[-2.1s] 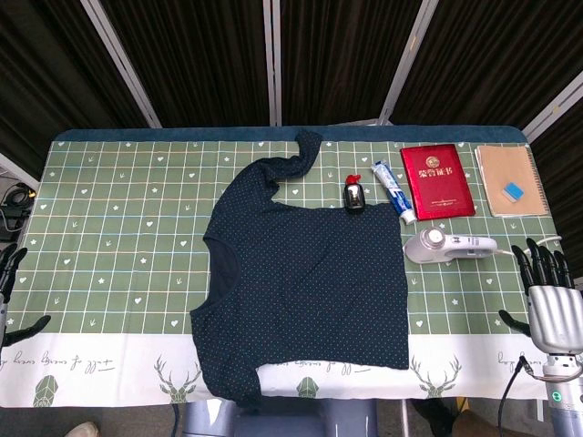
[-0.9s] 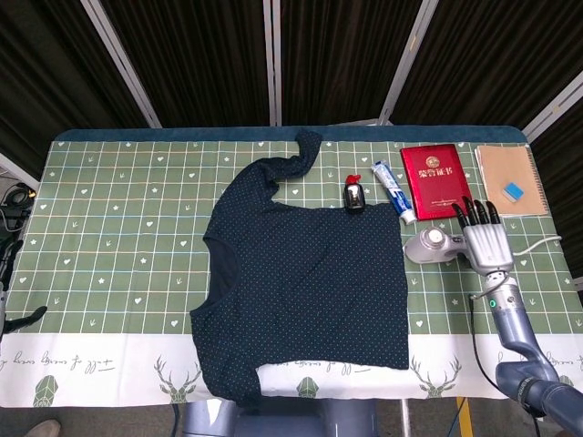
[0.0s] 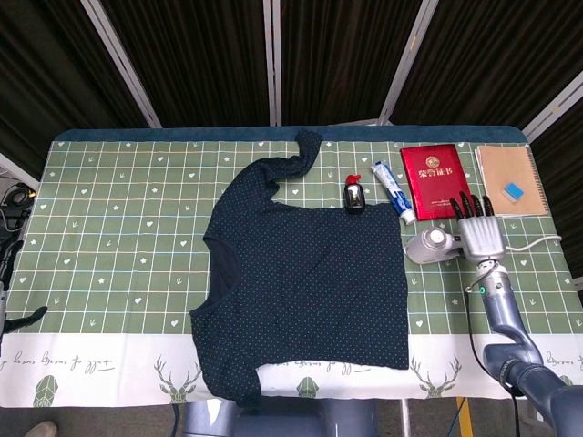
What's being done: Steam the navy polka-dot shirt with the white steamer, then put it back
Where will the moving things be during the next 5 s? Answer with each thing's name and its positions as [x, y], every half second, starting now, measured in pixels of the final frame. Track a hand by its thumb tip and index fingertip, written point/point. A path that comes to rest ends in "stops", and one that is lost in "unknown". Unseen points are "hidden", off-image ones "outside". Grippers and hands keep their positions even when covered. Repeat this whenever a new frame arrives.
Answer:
white handheld steamer: [447, 244] [445, 242] [443, 240] [446, 231] [391, 263] [344, 314] [346, 315] [367, 301] [379, 295] [362, 318] [357, 329]
left robot hand: [46, 308]/[23, 240] [47, 309]/[25, 241] [48, 309]/[26, 241] [50, 310]/[29, 242] [50, 309]/[30, 241] [51, 310]/[32, 242] [53, 310]/[34, 243] [56, 311]/[37, 244] stops
right robot hand: [458, 250]/[451, 198] [453, 249]/[444, 196] [449, 247]/[444, 221] [455, 238]/[450, 210] [405, 263]/[388, 240] [355, 306]/[333, 290] [357, 307]/[335, 292] [378, 295]/[356, 279] [391, 291]/[371, 274] [373, 313]/[353, 296] [368, 323]/[348, 307]

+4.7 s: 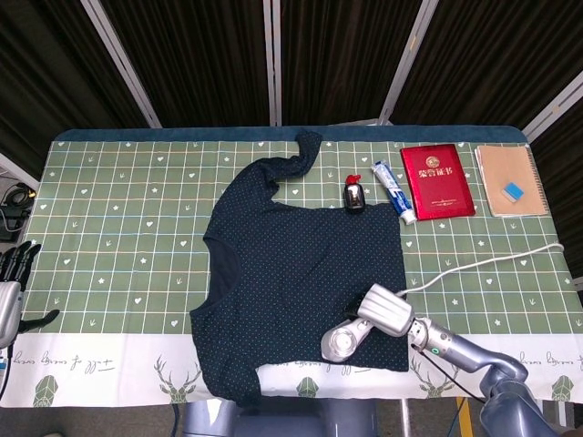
white handheld steamer: [355, 330] [362, 323] [385, 296] [369, 300] [342, 317] [348, 314] [387, 283] [428, 254] [458, 247] [460, 254] [460, 254]
right robot hand: [366, 325]/[345, 310] [374, 318]/[354, 302] [401, 297]/[379, 277] [383, 301]/[362, 281] [355, 315]/[334, 297] [362, 312]/[342, 293] [402, 285]/[384, 263] [442, 260]/[427, 234] [468, 253]/[456, 215] [467, 267]/[455, 212] [468, 291]/[460, 231]

